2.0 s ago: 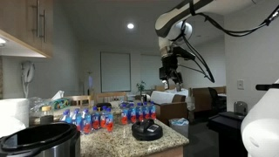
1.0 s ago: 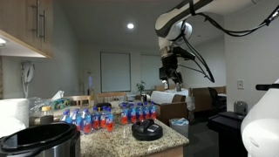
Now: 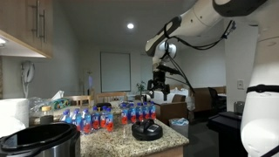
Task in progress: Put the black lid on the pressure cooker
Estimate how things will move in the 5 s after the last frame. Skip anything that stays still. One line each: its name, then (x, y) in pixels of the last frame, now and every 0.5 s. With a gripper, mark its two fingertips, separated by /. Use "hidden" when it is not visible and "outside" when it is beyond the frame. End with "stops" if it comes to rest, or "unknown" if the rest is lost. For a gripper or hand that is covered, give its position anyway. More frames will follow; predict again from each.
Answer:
gripper: (165, 100)/(153, 99) (159, 115)/(146, 114) (156, 115)/(143, 114) (147, 123)/(135, 117) (142, 123)/(134, 114) (140, 122)/(134, 112) (143, 121)/(137, 112) (148, 120)/(141, 111) (146, 123)/(139, 114) (143, 122)/(139, 116) (141, 123)/(140, 121)

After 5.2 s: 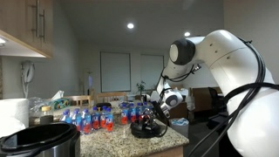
black pressure cooker lid: (146, 129) (144, 124) (142, 119) (140, 114) (138, 111) (124, 106) (110, 101) (96, 100) (82, 106) (68, 112) (56, 117)
gripper: (141, 122)/(141, 121) (142, 122)/(141, 121) (139, 114)/(138, 113) (135, 105)/(134, 104) (134, 103)/(133, 102) (127, 102)/(126, 101) (111, 90)/(110, 89) (90, 89)/(89, 88) (64, 91)/(63, 90) (55, 90)/(54, 88) (51, 108)/(50, 107)

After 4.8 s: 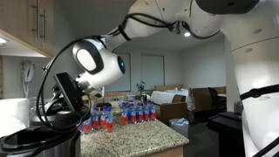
black pressure cooker lid: (60, 116) (51, 119) (42, 123) (35, 125) (37, 127) (42, 128) stops
gripper: (54, 102)/(53, 100) (43, 108)/(42, 107) (33, 109)/(31, 107) (24, 110)/(23, 108) (14, 113)/(13, 111) (44, 110)/(43, 109) (36, 113)/(35, 112) (29, 119)/(27, 117) (29, 119)/(27, 117) (28, 120)/(27, 118) (29, 122)/(27, 120)

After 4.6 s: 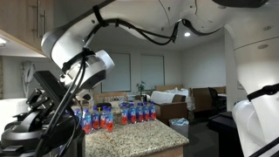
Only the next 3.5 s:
gripper: (28, 120)/(27, 119) (30, 122)/(27, 119) (30, 123)/(21, 113) (42, 121)/(27, 106) (54, 115)/(40, 100) (69, 94)/(57, 79) (111, 96)/(98, 88) (143, 95)/(128, 94)

